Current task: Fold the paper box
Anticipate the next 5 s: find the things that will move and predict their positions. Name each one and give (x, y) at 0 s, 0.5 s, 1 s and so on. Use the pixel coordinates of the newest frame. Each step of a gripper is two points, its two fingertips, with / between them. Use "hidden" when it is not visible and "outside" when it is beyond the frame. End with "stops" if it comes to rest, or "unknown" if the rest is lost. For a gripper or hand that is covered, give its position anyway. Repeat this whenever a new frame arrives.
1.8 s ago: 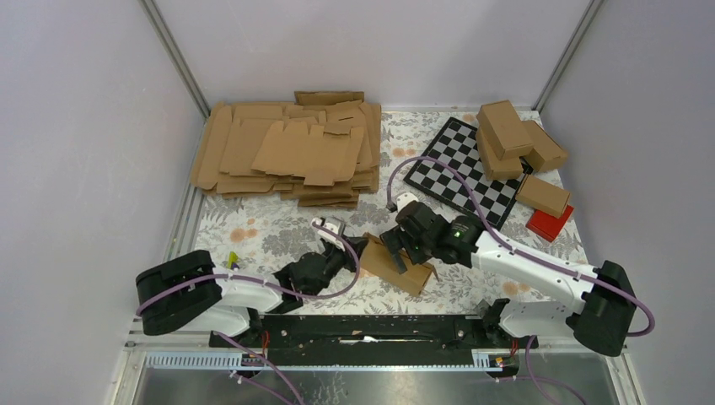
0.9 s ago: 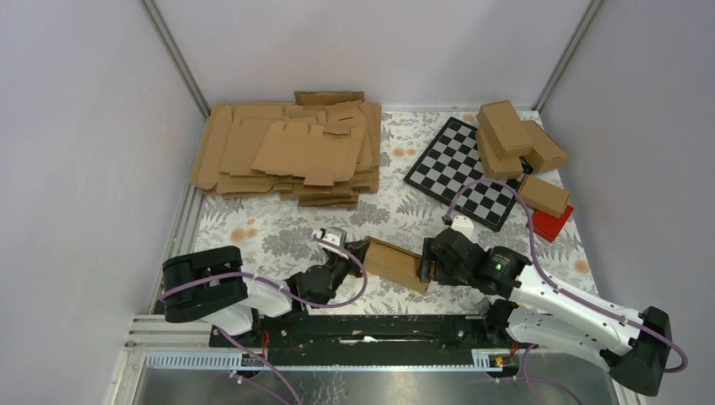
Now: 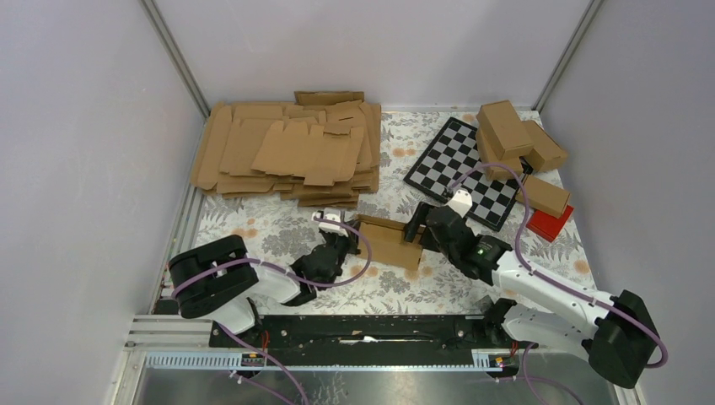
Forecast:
folded brown cardboard box: (389, 242) (394, 251) (393, 252) (392, 254) (391, 256) (392, 255) (392, 254) (391, 262) (391, 268) stops
robot's left gripper: (359, 220)/(359, 220) (363, 227)/(363, 227) (361, 229)/(362, 229) (360, 231)/(360, 231) (358, 234)/(358, 234) (358, 235)/(358, 235) (352, 240)/(378, 247) (344, 229)/(372, 241) (386, 243)/(403, 271) (388, 256)/(396, 270) (388, 258)/(396, 270)
robot's right gripper: (406, 227)/(432, 234) (418, 241)/(432, 242) (422, 246)/(430, 246) (425, 248)/(427, 249) (425, 249)/(425, 249) (424, 248)/(424, 248) (428, 246)/(428, 246) (426, 246)/(426, 246) (424, 247)/(424, 247) (422, 247)/(423, 247) (413, 254)/(435, 249)

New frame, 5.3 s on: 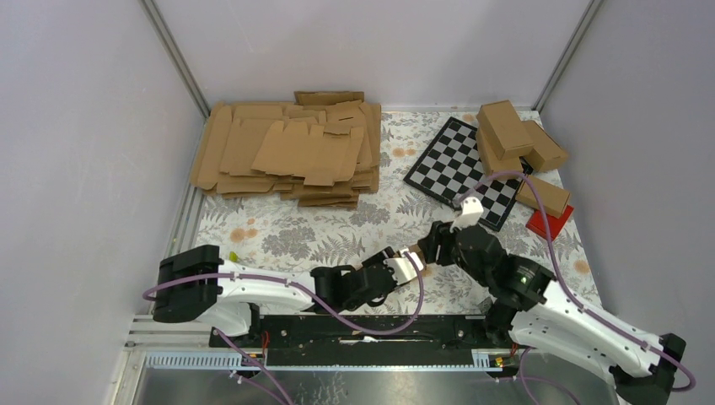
folded brown cardboard box: (392, 270) (392, 271) (392, 271) (393, 272) (393, 273) (392, 274) (392, 274) (391, 274) (391, 274) (389, 273) (407, 246)
robot's left gripper: (389, 260)/(396, 271) (390, 263)/(397, 274) (390, 262)/(398, 275) (386, 256)/(403, 284) (387, 259)/(387, 259) (372, 269)/(372, 269) (371, 277)/(371, 277) (360, 276)/(360, 276) (355, 281)/(355, 282) (366, 254)/(389, 278) (379, 255)/(391, 268)
robot's right gripper: (418, 241)/(435, 238) (421, 248)/(421, 248) (421, 248)/(421, 248) (421, 252)/(421, 252) (422, 252)/(422, 252) (418, 251)/(418, 251) (418, 252)/(418, 252) (417, 252)/(417, 252) (417, 252)/(417, 252) (416, 248)/(435, 246) (455, 228)/(477, 229)

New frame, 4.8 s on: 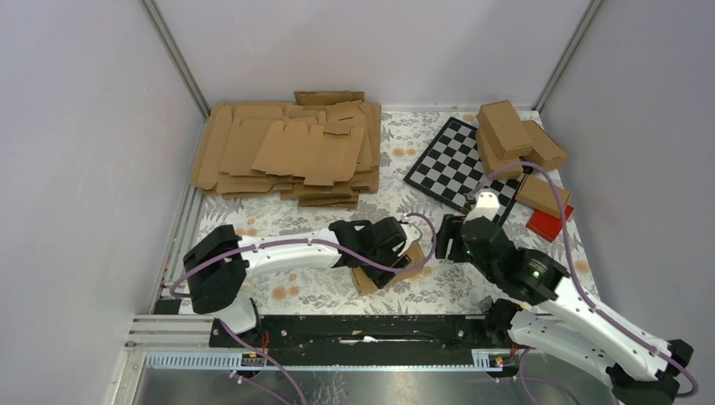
folded brown cardboard box: (388, 270) (435, 210) (430, 162) (447, 155) (453, 152) (455, 151) (456, 149) (454, 141) (459, 133) stops
robot's left gripper: (374, 264)/(387, 280) (419, 202)/(433, 212) (423, 165)/(436, 163) (442, 161)/(460, 149) (396, 146)/(426, 143) (314, 189)/(344, 184) (301, 198)/(331, 192) (291, 197)/(322, 190) (273, 194)/(305, 187) (242, 202)/(274, 192) (235, 202)/(264, 192)
robot's right gripper: (433, 237)/(456, 237) (491, 215)/(513, 218) (509, 213)/(531, 217) (508, 212)/(530, 216) (458, 211)/(475, 211) (411, 188)/(419, 188) (416, 159)/(416, 159) (441, 152)/(441, 152) (444, 151)/(454, 153) (460, 202)/(490, 207) (465, 200)/(496, 203)

